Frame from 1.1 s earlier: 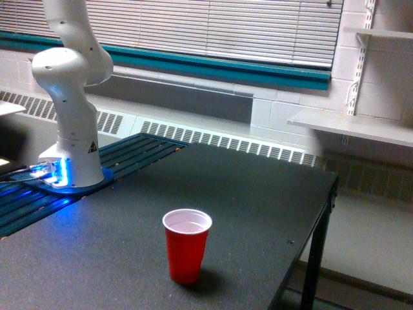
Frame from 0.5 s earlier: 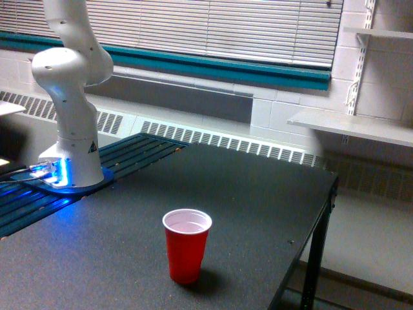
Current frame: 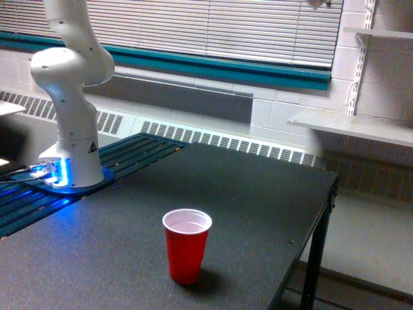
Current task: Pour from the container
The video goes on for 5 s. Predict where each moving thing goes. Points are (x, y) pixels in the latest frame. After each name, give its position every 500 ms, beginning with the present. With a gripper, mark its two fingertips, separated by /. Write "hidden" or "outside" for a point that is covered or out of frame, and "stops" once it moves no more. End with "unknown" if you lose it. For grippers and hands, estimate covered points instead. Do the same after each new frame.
clear plastic container: (317, 1) (298, 15) (261, 46) (230, 73) (214, 92) (197, 111) (185, 127) (176, 142) (170, 151) (167, 159) (166, 166)
pile of wrapped candies: (316, 1) (285, 26) (242, 62) (210, 87) (194, 103) (179, 120) (168, 134) (160, 147) (154, 155) (151, 162) (150, 167)
pink wrapped candy: hidden (287, 27) (244, 63) (213, 88) (197, 105) (182, 121) (172, 136) (165, 150) (160, 158) (156, 165) (154, 171)
gripper: outside (293, 20)/(294, 21) (253, 56)/(255, 57) (221, 80)/(223, 81) (204, 101)/(207, 102) (189, 115)/(191, 116) (180, 134)/(183, 135) (172, 144)/(174, 145) (167, 150)/(169, 151) (163, 156)/(166, 157) (164, 163)/(166, 164)

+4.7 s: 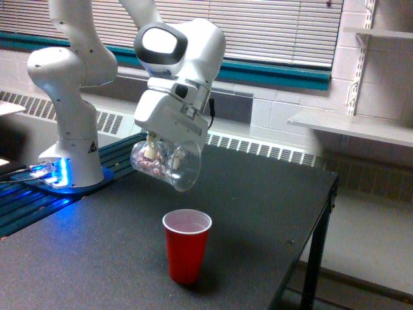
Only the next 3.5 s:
clear plastic container: (166, 163) (166, 168) (165, 173) (164, 177) (165, 178) (164, 176) (163, 175) (161, 173)
red plastic cup: (187, 245) (187, 245) (187, 245) (187, 245) (187, 245) (192, 247) (198, 250) (203, 253)
pile of wrapped candies: (150, 165) (149, 169) (149, 174) (149, 176) (154, 179) hidden hidden hidden
pink wrapped candy: (155, 168) (154, 173) (154, 178) (154, 181) (162, 187) (188, 215) (214, 243) (241, 271)
gripper: (164, 159)/(166, 160) (163, 165)/(165, 166) (162, 168)/(164, 169) (162, 172)/(163, 173) (164, 172)/(165, 174) (166, 172)/(167, 174) (163, 171)/(164, 173) (160, 168)/(161, 170)

